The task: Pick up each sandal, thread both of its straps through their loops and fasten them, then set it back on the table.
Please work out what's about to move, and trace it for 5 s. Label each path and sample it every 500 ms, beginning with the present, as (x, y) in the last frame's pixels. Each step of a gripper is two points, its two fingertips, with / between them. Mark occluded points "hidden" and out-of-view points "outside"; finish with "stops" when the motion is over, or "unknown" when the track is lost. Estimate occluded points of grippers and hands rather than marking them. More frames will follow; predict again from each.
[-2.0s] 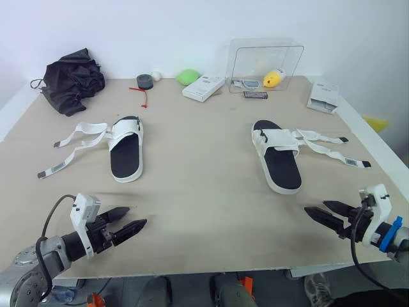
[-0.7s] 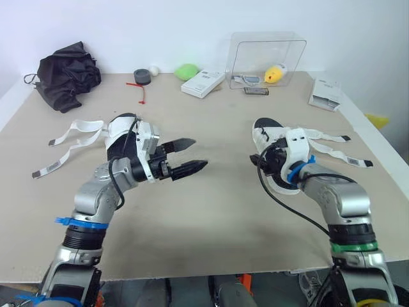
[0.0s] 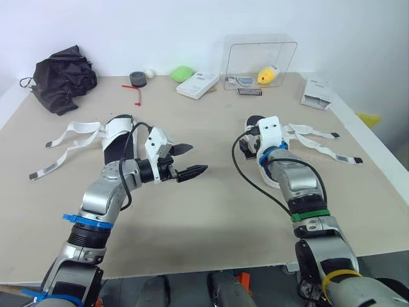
white and black sandal: (273, 148) (268, 146) (221, 177) (196, 178) (207, 173) (209, 175) (207, 183) (206, 186) (207, 186) (210, 184) (211, 177)
left gripper: (193, 146)/(208, 166) (187, 145)/(202, 165) (156, 160)/(168, 179) (151, 176)/(164, 198) (151, 161)/(166, 181) (163, 166)/(174, 187) (167, 172)/(170, 177) (175, 185)/(175, 189) (178, 188)/(178, 192) (183, 185)/(183, 189) (184, 178)/(184, 181)
right gripper: (259, 135)/(244, 140) (256, 130)/(247, 134) (214, 182)/(211, 190) (194, 191)/(191, 200) (200, 184)/(198, 193) (200, 186)/(198, 195) (200, 195)/(198, 204) (199, 199)/(197, 207) (199, 199)/(197, 208) (201, 196)/(200, 205) (202, 188)/(200, 197)

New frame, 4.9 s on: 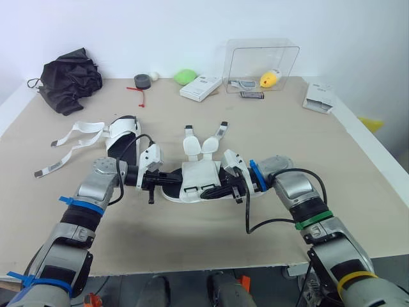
white and black sandal: (210, 177) (212, 178) (213, 180) (212, 181) (212, 183) (212, 183) stops
left gripper: (183, 177)/(183, 181) (185, 179)/(185, 183) (187, 182)/(187, 185) (186, 183)/(186, 187) (185, 185)/(185, 189) (185, 185)/(185, 189) stops
right gripper: (202, 187)/(200, 196) (203, 189)/(201, 198) (203, 190)/(201, 200) (220, 182)/(220, 199) (224, 166)/(224, 179) (209, 146)/(207, 148) (201, 141)/(199, 140) (201, 136)/(198, 134) (202, 136)/(199, 133) (203, 134)/(201, 131) (190, 153)/(186, 159)

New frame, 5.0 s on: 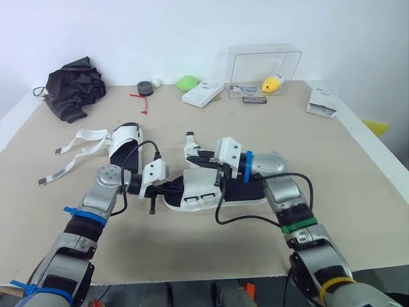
white and black sandal: (212, 186) (214, 193) (217, 197) (217, 187) (218, 184) stops
left gripper: (185, 188)/(185, 192) (186, 189)/(185, 193) (187, 190)/(187, 194) (189, 192)/(189, 196) (191, 192)/(190, 196) (192, 192)/(191, 196) stops
right gripper: (190, 153)/(186, 159) (196, 183)/(193, 175) (205, 194)/(200, 177) (238, 139)/(232, 153) (222, 149)/(218, 162) (196, 178)/(195, 185) (186, 182)/(186, 187) (185, 182)/(185, 186) (190, 169)/(190, 171) (210, 148)/(209, 150) (211, 168)/(208, 165)

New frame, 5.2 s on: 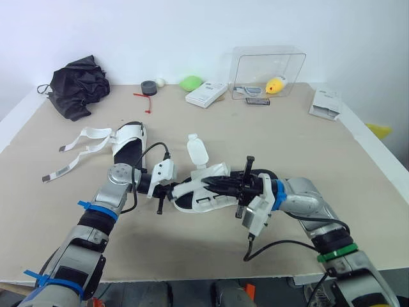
right gripper: (204, 187)/(201, 180) (220, 214)/(213, 189) (216, 196)/(218, 189) (212, 178)/(223, 189) (211, 166)/(229, 191) (224, 175)/(243, 201) (220, 157)/(239, 187) (210, 155)/(227, 181) (216, 164)/(236, 189) (224, 179)/(244, 206) (237, 194)/(250, 224)

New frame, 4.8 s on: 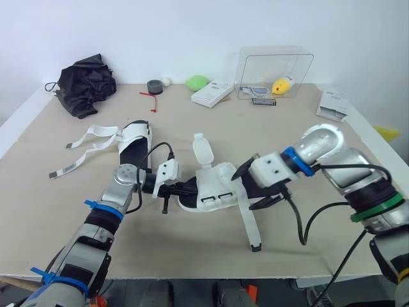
right gripper: (231, 180)/(249, 208) (245, 215)/(252, 248) (244, 222)/(248, 244) (243, 230)/(244, 241) (240, 232)/(239, 235) (231, 213)/(230, 215) (222, 194)/(221, 196) (219, 175)/(217, 177) (216, 178)/(215, 180) (215, 178)/(214, 180) (218, 183)/(217, 185)

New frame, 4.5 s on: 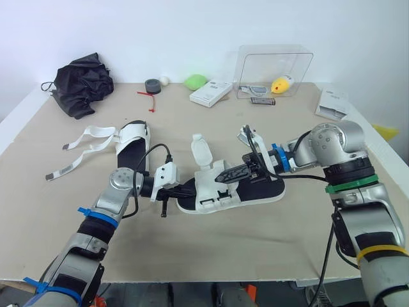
right gripper: (215, 178)/(214, 180) (218, 183)/(217, 185) (221, 188)/(220, 190) (222, 189)/(221, 191) (221, 187)/(220, 190) stops

